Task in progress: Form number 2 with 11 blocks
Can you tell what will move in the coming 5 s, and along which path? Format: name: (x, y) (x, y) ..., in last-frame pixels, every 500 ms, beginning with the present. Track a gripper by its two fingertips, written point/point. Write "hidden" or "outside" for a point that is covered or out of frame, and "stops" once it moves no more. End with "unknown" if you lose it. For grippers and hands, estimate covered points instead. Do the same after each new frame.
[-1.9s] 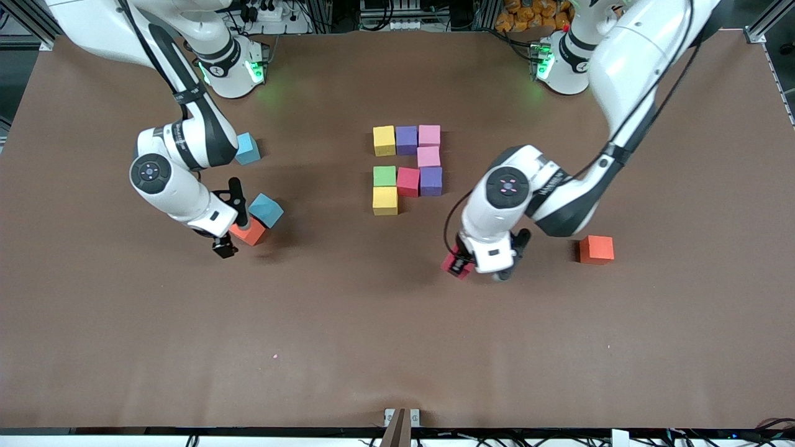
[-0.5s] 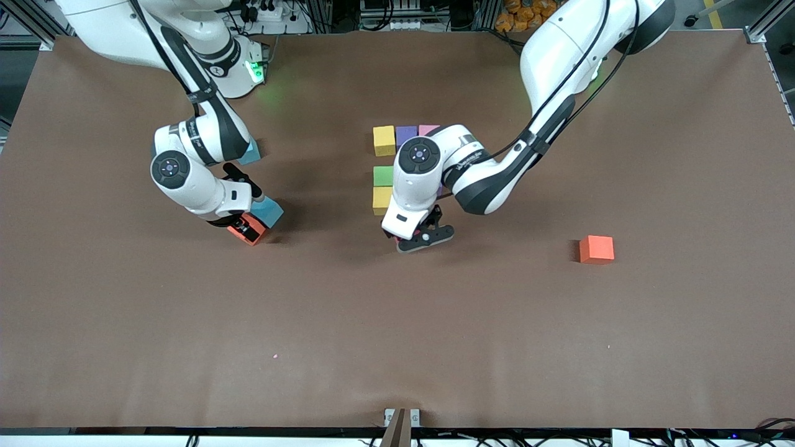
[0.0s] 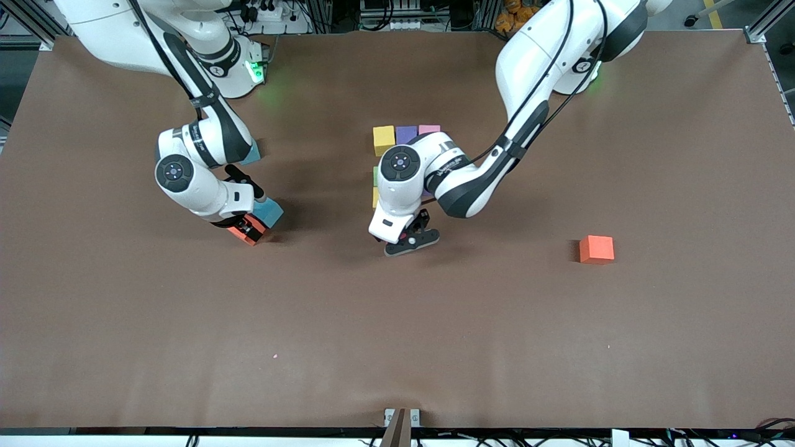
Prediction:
orange block: (248, 230) (248, 230) (248, 230) (247, 231) (237, 233) (224, 232) (225, 232) (229, 229) (233, 226) (239, 224) (263, 225)
robot's left gripper: (389, 241)/(409, 234) (385, 240)/(405, 233) (382, 236)/(402, 230) (379, 231)/(400, 226) (378, 228)/(398, 225) (378, 227)/(399, 226) (377, 226)/(398, 225) (376, 224)/(397, 223) (367, 220)/(399, 220) (367, 219)/(400, 217) (421, 233)/(456, 222)
robot's right gripper: (256, 236)/(233, 217) (257, 237)/(235, 218) (256, 235)/(239, 220) (255, 236)/(241, 224) (243, 238)/(229, 226) (230, 240)/(217, 226) (231, 239)/(223, 222) (231, 235)/(232, 215) (230, 234)/(235, 214) (234, 234)/(239, 214) (245, 233)/(251, 213)

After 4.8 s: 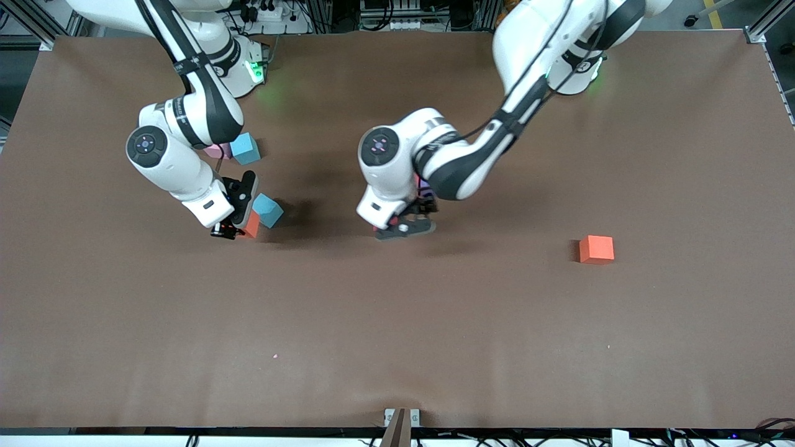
orange block: (245, 223) (292, 226) (352, 219) (399, 212) (410, 215) (408, 220) stops
robot's left gripper: (392, 224)/(426, 216) (476, 245)/(512, 227) (550, 264)/(584, 243) (587, 272)/(623, 259) (585, 270)/(620, 262) (588, 266)/(622, 259) (589, 259)/(622, 252) (587, 254)/(620, 250) stops
robot's right gripper: (241, 233)/(246, 213) (272, 236)/(277, 215) (346, 234)/(350, 214) (400, 217)/(402, 197) (413, 222)/(414, 203) (410, 229)/(410, 210) (409, 231)/(409, 212) (408, 231)/(408, 213) (408, 232)/(409, 213) (411, 237)/(411, 212) (413, 240)/(413, 210)

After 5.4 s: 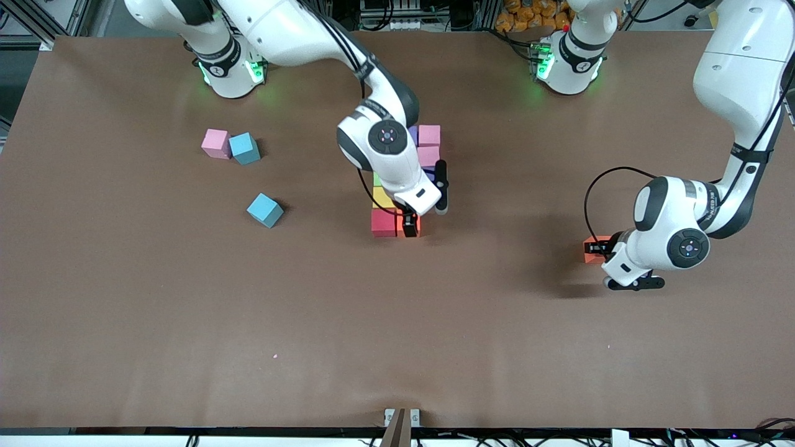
orange block: (600, 250) (595, 257) (568, 259) (532, 256) (506, 249) (476, 245) (457, 246) (446, 241) (446, 235) (439, 227) (435, 224)
robot's left gripper: (591, 248)/(613, 247) (589, 256)/(610, 253) (560, 260)/(579, 252) (524, 260)/(542, 248) (500, 254)/(515, 239) (470, 254)/(480, 236) (451, 255)/(456, 236) (442, 250)/(443, 231) (444, 245)/(443, 225) (437, 238)/(435, 219) (431, 233)/(429, 214)
robot's right gripper: (413, 232)/(414, 201) (361, 217)/(371, 183) (234, 215)/(264, 181) (147, 207)/(189, 179) (91, 195)/(140, 176) (43, 176)/(94, 168) (42, 160)/(92, 160) (39, 156)/(89, 158) (34, 154)/(85, 156) stops

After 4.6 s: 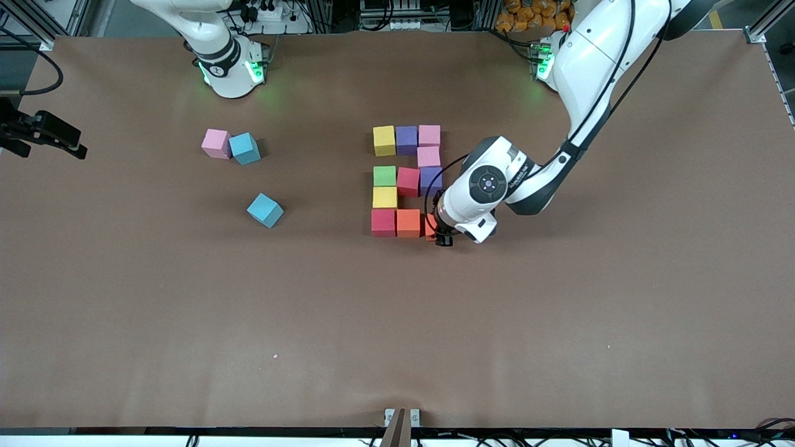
robot's left gripper: (435, 236)/(433, 217) (431, 233)/(429, 214) (431, 233)/(429, 215) (430, 234)/(428, 216) (428, 233)/(426, 214) (429, 239)/(427, 208) (427, 239)/(425, 207) (431, 237)/(433, 204) (452, 243)/(461, 210) (489, 251)/(506, 219) (540, 256)/(566, 227)
robot's right gripper: (32, 153)/(84, 155) (32, 153)/(83, 155) (25, 152)/(77, 154) (16, 150)/(70, 153) (7, 148)/(61, 152) (11, 145)/(64, 149) (10, 145)/(64, 149) (6, 144)/(60, 148) (6, 144)/(60, 148) (5, 144)/(59, 148) outside/(54, 148)

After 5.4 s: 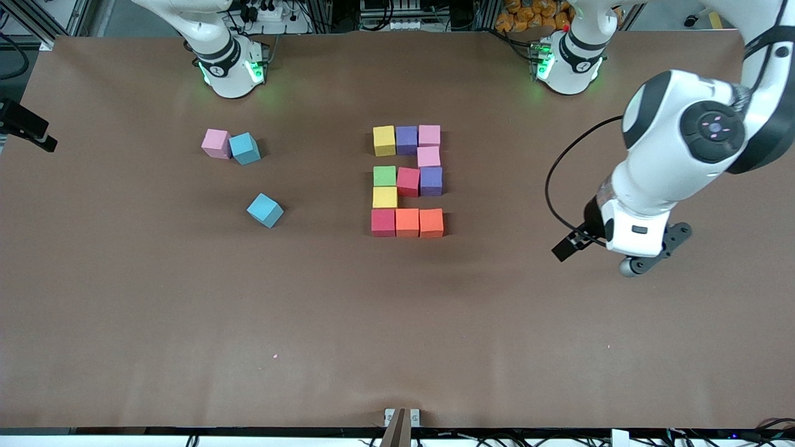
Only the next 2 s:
robot's left gripper: (560, 256)/(592, 232) (582, 248)/(623, 233) (648, 212)/(698, 204) (683, 178)/(737, 171) (684, 164)/(740, 162)
robot's right gripper: outside/(54, 148) outside/(54, 148) (5, 140)/(59, 144) (21, 142)/(75, 144) (20, 142)/(74, 144)

